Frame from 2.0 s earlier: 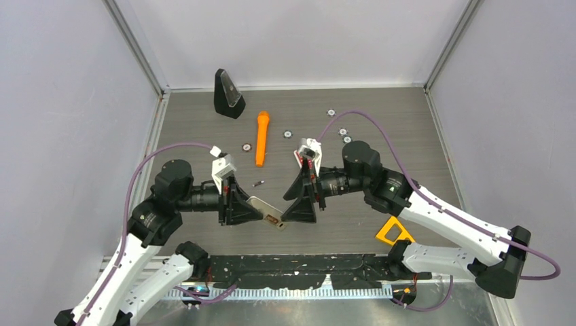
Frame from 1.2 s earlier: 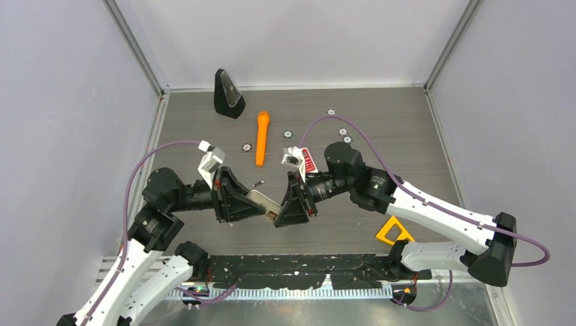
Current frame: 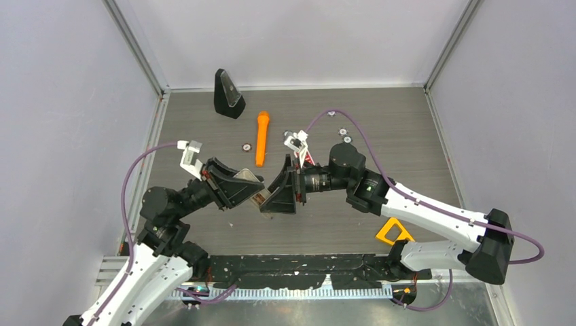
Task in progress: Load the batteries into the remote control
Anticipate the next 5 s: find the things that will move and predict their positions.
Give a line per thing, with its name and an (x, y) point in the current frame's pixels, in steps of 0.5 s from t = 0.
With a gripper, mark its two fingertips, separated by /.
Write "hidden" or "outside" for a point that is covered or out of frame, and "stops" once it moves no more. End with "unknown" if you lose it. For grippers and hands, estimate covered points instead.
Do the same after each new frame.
beige remote control: (255, 191) (221, 182) (206, 190) (205, 192) (209, 192) (231, 191) (253, 189) (269, 187) (283, 186) (287, 185) (289, 184)
blue battery: hidden (271, 213) (271, 213) (271, 213) hidden (301, 183) (299, 191) (295, 204) (299, 195) hidden hidden
robot's left gripper: (263, 177)/(264, 181) (222, 167)/(228, 168) (205, 176)/(211, 175) (205, 178)/(211, 178) (206, 178)/(212, 178) (238, 175)/(243, 178) (267, 178)/(268, 183) (278, 173)/(279, 176) (290, 172)/(291, 173) (298, 168)/(299, 168) (299, 167)/(300, 167)
robot's right gripper: (260, 207)/(262, 195) (271, 193)/(285, 186) (268, 206)/(284, 203) (269, 212)/(278, 211) (275, 210)/(276, 210) (294, 175)/(295, 174) (299, 202)/(299, 200) (293, 204)/(293, 202) (298, 190)/(299, 189) (301, 193)/(303, 192) (297, 190)/(299, 189)

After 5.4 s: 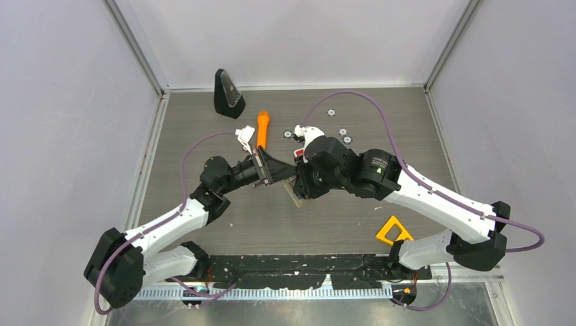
blue battery: hidden hidden (300, 193) (298, 187) (297, 185) stops

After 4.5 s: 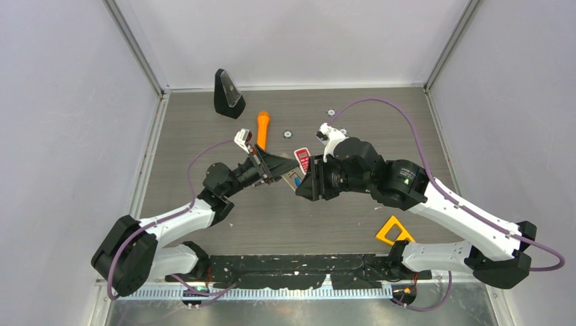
robot's right gripper: (297, 191)/(306, 189) (296, 194)/(303, 192) (297, 191)/(303, 189) (298, 190)/(303, 189) (299, 189)/(302, 188) (300, 189)/(308, 187) (300, 184)/(308, 182) (297, 184)/(303, 181) (297, 183)/(300, 182) (294, 181)/(300, 178) (299, 180)/(308, 176)

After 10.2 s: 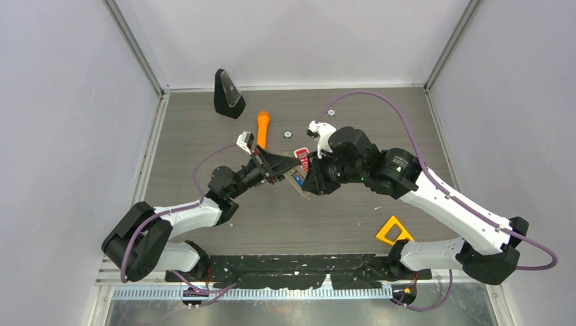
beige remote control: (297, 176) (296, 176) (296, 177) (295, 178) (295, 179) (294, 179) (293, 180) (294, 181) (294, 183) (289, 186) (283, 191)
robot's left gripper: (300, 161)/(299, 159) (300, 161)/(299, 159) (300, 162)/(299, 160) (300, 162)/(299, 160) (299, 164)/(298, 162) (297, 164)/(296, 162) (296, 166)/(296, 163) (299, 167)/(298, 165) (298, 167)/(298, 165) (297, 169)/(298, 166) (287, 179)/(290, 176)
robot's right gripper: (303, 187)/(306, 185) (302, 186)/(305, 185) (302, 186)/(304, 186) (301, 187)/(303, 186) (299, 188)/(300, 188) (298, 187)/(298, 186) (298, 188)/(298, 187) (294, 187)/(300, 185) (291, 187)/(300, 182) (285, 190)/(298, 183) (280, 199)/(288, 193)

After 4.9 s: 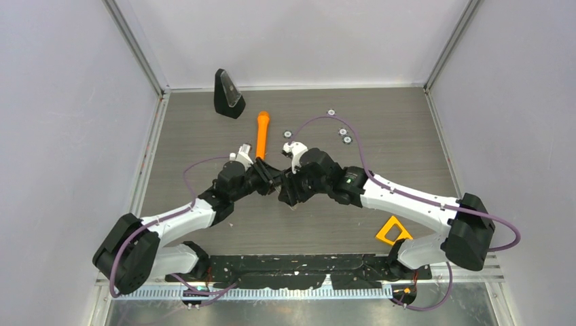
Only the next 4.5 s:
beige remote control: (284, 190) (278, 188) (273, 182) (274, 179) (279, 175) (269, 173) (242, 177) (224, 184) (224, 188) (230, 191)
blue battery: hidden hidden hidden (278, 186) (279, 184) (269, 182) (245, 188) (229, 196) (228, 199) (235, 203)
black battery: hidden hidden (258, 184) (258, 184) (258, 184) hidden hidden hidden hidden (291, 193)
robot's left gripper: (289, 178)/(291, 175) (284, 175)/(288, 173) (278, 169)/(283, 168) (278, 168)/(283, 169) (288, 164)/(290, 167) (286, 165)/(287, 168) (245, 168)/(250, 170) (224, 171)/(230, 174) (227, 174)/(233, 177) (236, 178)/(241, 181)
robot's right gripper: (280, 199)/(290, 192) (281, 194)/(285, 192) (283, 191)/(286, 190) (296, 188)/(301, 186) (301, 186)/(312, 176) (296, 185)/(306, 175) (275, 186)/(288, 178) (253, 190)/(262, 179) (255, 186)/(258, 180) (279, 191)/(281, 190)

